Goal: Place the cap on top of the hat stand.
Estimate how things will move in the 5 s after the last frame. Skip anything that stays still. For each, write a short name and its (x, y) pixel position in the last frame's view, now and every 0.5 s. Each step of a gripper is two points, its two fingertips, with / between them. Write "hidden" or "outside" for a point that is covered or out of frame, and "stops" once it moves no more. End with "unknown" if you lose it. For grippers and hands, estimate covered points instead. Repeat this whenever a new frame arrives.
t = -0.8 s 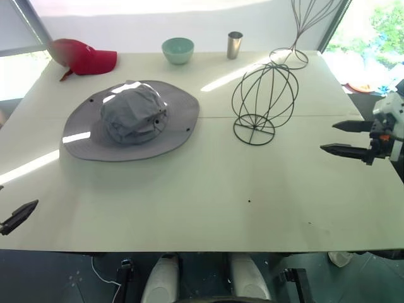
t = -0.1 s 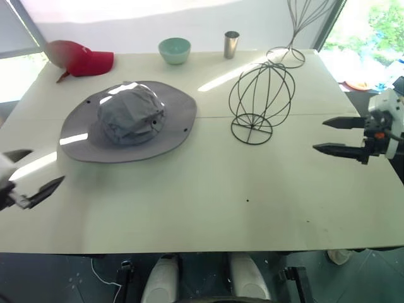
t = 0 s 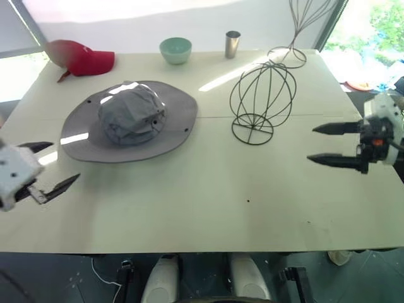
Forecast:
grey wide-brimmed hat: (129, 121) (129, 121) (136, 114) (173, 62) (244, 67) (283, 90) (277, 102) (278, 104) (276, 105) (269, 105) (265, 103)
left gripper: (54, 143)/(80, 174) (109, 134)/(120, 162) (126, 138)/(128, 142) (149, 87)/(151, 90) (210, 82)/(211, 85) (238, 106)/(236, 109) (232, 126)/(230, 128) (238, 123)/(232, 140) (204, 93)/(201, 124) (166, 107)/(171, 140) (155, 108)/(163, 140)
right gripper: (312, 130)/(307, 157) (291, 139)/(288, 173) (288, 130)/(282, 164) (318, 108)/(304, 140) (351, 102)/(331, 131) (370, 110)/(347, 137) (372, 118)/(347, 145) (372, 119)/(348, 145) (360, 134)/(336, 165) (320, 137)/(302, 170) (296, 135)/(294, 146)

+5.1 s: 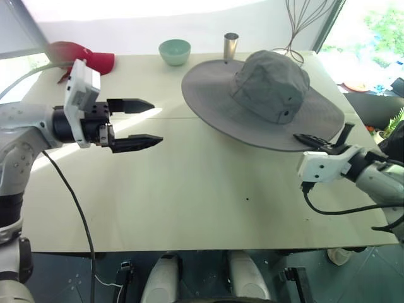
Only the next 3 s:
left gripper: (155, 107)/(163, 138) (154, 107)/(163, 138) (154, 100)/(164, 132) (153, 98)/(164, 130) (145, 99)/(156, 130) (136, 101)/(148, 130) (128, 100)/(140, 128)
right gripper: (293, 134)/(295, 139) (300, 129)/(302, 133) (294, 129)/(292, 161) (286, 141)/(292, 158) outside outside outside

